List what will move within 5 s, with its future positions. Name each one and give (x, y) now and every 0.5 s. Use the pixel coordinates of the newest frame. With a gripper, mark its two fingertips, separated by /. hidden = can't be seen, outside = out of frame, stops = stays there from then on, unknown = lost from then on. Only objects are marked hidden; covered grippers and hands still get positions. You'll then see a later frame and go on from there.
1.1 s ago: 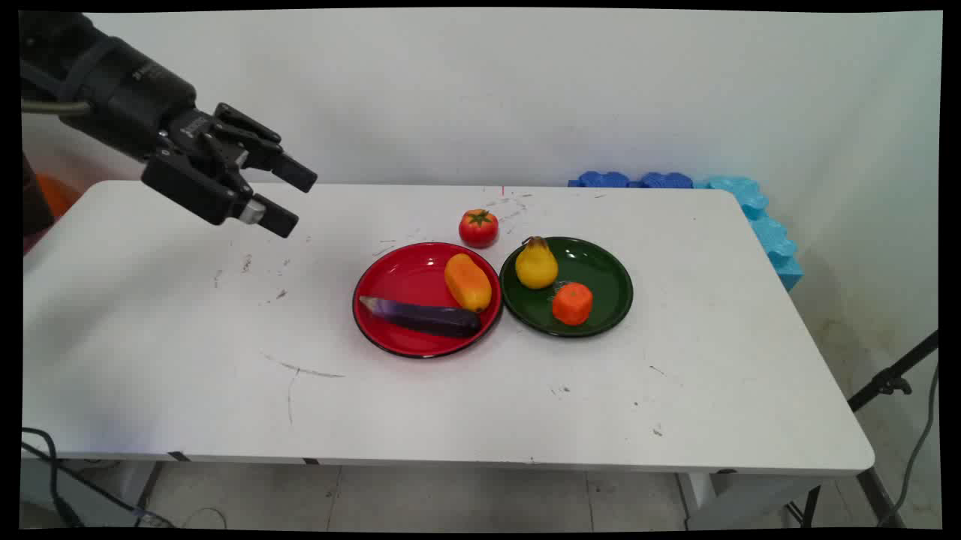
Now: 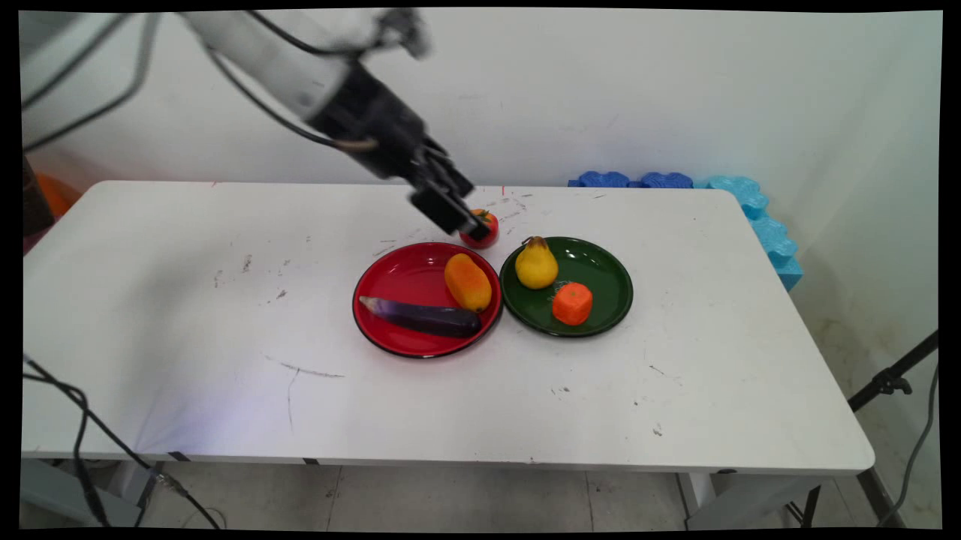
orange fruit: (572, 303) (572, 303) (572, 303) (572, 303) (573, 304) (583, 291) (594, 267) (577, 268) (541, 296) (514, 327) (508, 341)
robot gripper: (483, 234)/(470, 191) (538, 273)/(529, 230) (570, 302)/(563, 263) (576, 317)/(571, 279) (577, 318)/(573, 290) (588, 305)/(584, 279) (602, 281)/(596, 254) (585, 283)/(583, 254) (547, 312)/(550, 282) (520, 344)/(525, 314) (514, 357)/(520, 327)

